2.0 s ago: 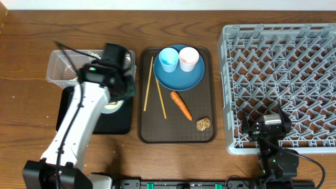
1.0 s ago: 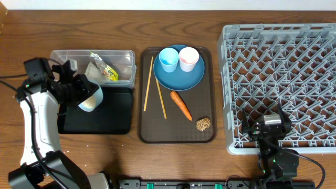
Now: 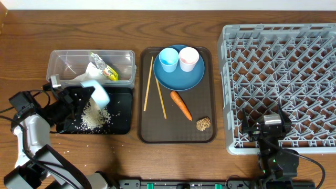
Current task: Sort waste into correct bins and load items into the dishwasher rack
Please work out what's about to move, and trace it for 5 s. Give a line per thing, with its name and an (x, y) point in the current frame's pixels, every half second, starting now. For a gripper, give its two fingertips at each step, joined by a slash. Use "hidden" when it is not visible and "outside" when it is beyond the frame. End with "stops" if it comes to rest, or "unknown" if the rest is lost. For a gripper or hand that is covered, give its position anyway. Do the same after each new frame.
light blue bowl: (96, 94) (94, 92) (94, 93) (92, 93) (89, 94) (87, 94) (84, 96) (108, 101) (132, 112) (145, 122) (150, 121)
left gripper: (93, 90)/(93, 87) (91, 88)/(89, 85) (91, 89)/(89, 86) (88, 89)/(86, 86) (84, 89)/(82, 86) (81, 90)/(80, 87) (80, 90)/(79, 87) (109, 95)/(110, 92) (139, 107)/(142, 106) (156, 120)/(159, 120) (162, 122)/(165, 123)

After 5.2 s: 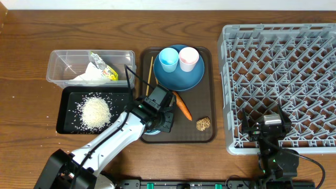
left gripper: (162, 121)/(165, 122) (161, 121)/(169, 124) (164, 110)/(174, 114) (180, 115)/(190, 119) (196, 119)/(207, 124) (200, 121)/(210, 125) (200, 121)/(210, 126) (200, 121)/(210, 126) (200, 120)/(209, 125) (200, 118)/(209, 122) (180, 102)/(189, 107)

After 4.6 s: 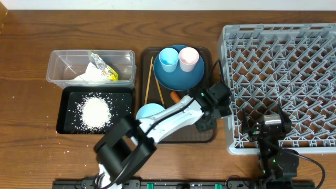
brown dried mushroom: hidden hidden (100, 86) (85, 98) (74, 109) (79, 113) stops
left gripper: (201, 116)/(210, 121) (174, 98)/(184, 103) (95, 85)/(106, 87) (81, 100)/(91, 96) (69, 112)/(79, 103) (70, 112)/(82, 102) (82, 108)/(96, 98) (119, 102)/(132, 98) (155, 96)/(169, 98) (177, 94)/(191, 99) (175, 99)/(189, 101)

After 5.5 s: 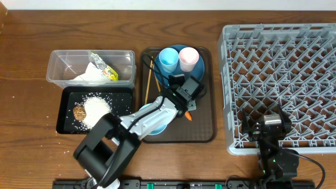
carrot: (181, 105) (181, 106) (180, 106) (179, 106) (175, 105) (172, 103) (161, 101) (125, 99) (113, 104) (110, 107) (112, 108)
left gripper: (173, 104)/(188, 103) (174, 105)/(186, 103) (174, 105)/(184, 103) (174, 105)/(182, 103) (171, 103)/(178, 102) (167, 102)/(175, 100) (156, 100)/(164, 98) (120, 99)/(128, 95) (108, 104)/(115, 99) (103, 109)/(111, 100) (112, 101)/(122, 93)

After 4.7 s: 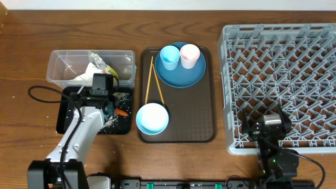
left gripper: (103, 110)/(112, 100) (118, 94)/(128, 88) (134, 78)/(143, 76) (149, 62)/(159, 64) (157, 57)/(167, 59) (159, 58)/(169, 60) (161, 61)/(169, 62) (163, 62)/(168, 63) (157, 62)/(161, 63) (155, 61)/(158, 60) (155, 60)/(157, 57)

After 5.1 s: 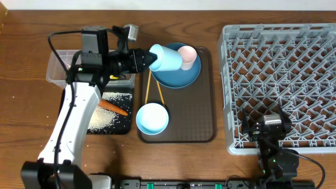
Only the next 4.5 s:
light blue cup: (165, 58) (170, 61) (174, 63) (174, 63) (174, 63) (174, 62) (174, 62) (173, 62) (181, 59) (209, 50)
left gripper: (155, 60)/(157, 56) (159, 61)/(161, 56) (163, 62)/(165, 57) (163, 62)/(165, 57) (163, 62)/(165, 56) (163, 61)/(165, 56) (163, 61)/(165, 55) (166, 60)/(167, 54) (168, 58)/(169, 54) (169, 57)/(169, 54)
right gripper: (244, 109)/(279, 105) (237, 110)/(270, 103) (232, 110)/(261, 99) (224, 99)/(247, 78) (204, 76)/(216, 59) (184, 73)/(194, 55) (176, 73)/(187, 56) (174, 72)/(186, 56) (183, 69)/(195, 54) (210, 58)/(224, 47)

